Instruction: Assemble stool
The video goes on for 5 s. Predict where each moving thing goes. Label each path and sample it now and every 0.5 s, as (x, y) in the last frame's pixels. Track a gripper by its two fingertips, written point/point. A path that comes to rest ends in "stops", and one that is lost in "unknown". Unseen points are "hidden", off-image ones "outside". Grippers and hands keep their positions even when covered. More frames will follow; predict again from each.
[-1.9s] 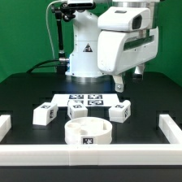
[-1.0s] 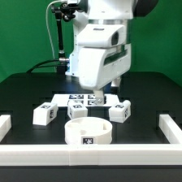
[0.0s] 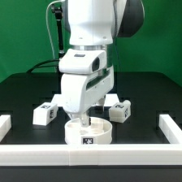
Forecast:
round white stool seat: (88, 133) (89, 132) (89, 132) (94, 132) (114, 134) (133, 135) (145, 137) stops
gripper: (87, 124)/(97, 113) (88, 131)/(99, 119) (92, 128)/(97, 122) (92, 128)/(97, 122) (108, 128)/(112, 123) (131, 130)/(133, 124) (147, 133)/(148, 127) (146, 136)/(149, 126) (146, 121)/(151, 110) (115, 113)/(125, 105) (109, 111)/(122, 104)

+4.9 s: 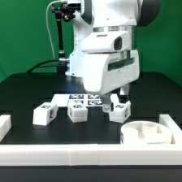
gripper: (110, 111)/(122, 104) (102, 109)/(124, 104) (101, 109)/(128, 105) (100, 107)/(128, 106) (104, 107)/(128, 109) (100, 108)/(125, 110) (97, 108)/(121, 110) (103, 107)/(128, 108) (103, 108)/(127, 110) (105, 110)/(130, 112) (106, 109)/(131, 111)

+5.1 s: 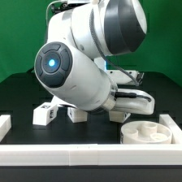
white stool leg: (120, 111) (121, 111) (123, 102) (128, 92) (130, 87) (133, 87) (136, 86) (143, 93) (152, 99) (160, 105) (161, 108)
gripper: (108, 109)/(130, 111) (113, 110)/(125, 111) (114, 101)/(127, 102) (120, 90)/(134, 89) (121, 84)/(136, 82) (123, 82)/(139, 80) (125, 76)/(143, 74) (133, 77)/(152, 74) (140, 82)/(159, 80) (149, 94)/(166, 92) (151, 96)/(168, 94)

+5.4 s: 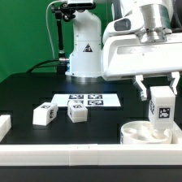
white stool leg: (162, 110) (162, 114) (159, 116) stops
gripper: (151, 99)/(169, 97) (150, 104)/(167, 102) (149, 105)/(166, 104) (142, 106)/(171, 104) (140, 96)/(173, 93) (140, 92)/(174, 87) (145, 94)/(179, 88) (145, 93)/(178, 87) (149, 97)/outside (146, 97)/(180, 96) (143, 104)/(178, 104)

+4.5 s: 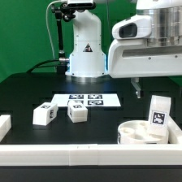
round white stool seat: (143, 136) (143, 136) (144, 136) (145, 136) (146, 136) (147, 137) (147, 137) stops
white stool leg: (159, 117) (159, 117) (159, 117) (160, 117) (161, 117) (162, 118) (165, 119) (167, 120) stops
gripper: (146, 97)/(180, 96) (143, 104)/(178, 104) (142, 106)/(177, 106) (144, 109)/(180, 109) (152, 109)/(171, 109) (153, 109)/(171, 110) (156, 109)/(170, 112) (160, 108)/(170, 113) (160, 106)/(173, 115) (167, 97)/outside (162, 99)/outside

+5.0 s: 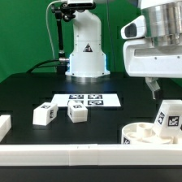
gripper: (162, 99)/outside (162, 101)/outside (161, 104)/outside (166, 105)/outside (173, 107)/(179, 99) (171, 116)/(165, 107) (169, 117)/(161, 109) (166, 115)/(162, 110) (163, 115)/(164, 111) (159, 115)/(168, 111) (156, 115)/(171, 113)

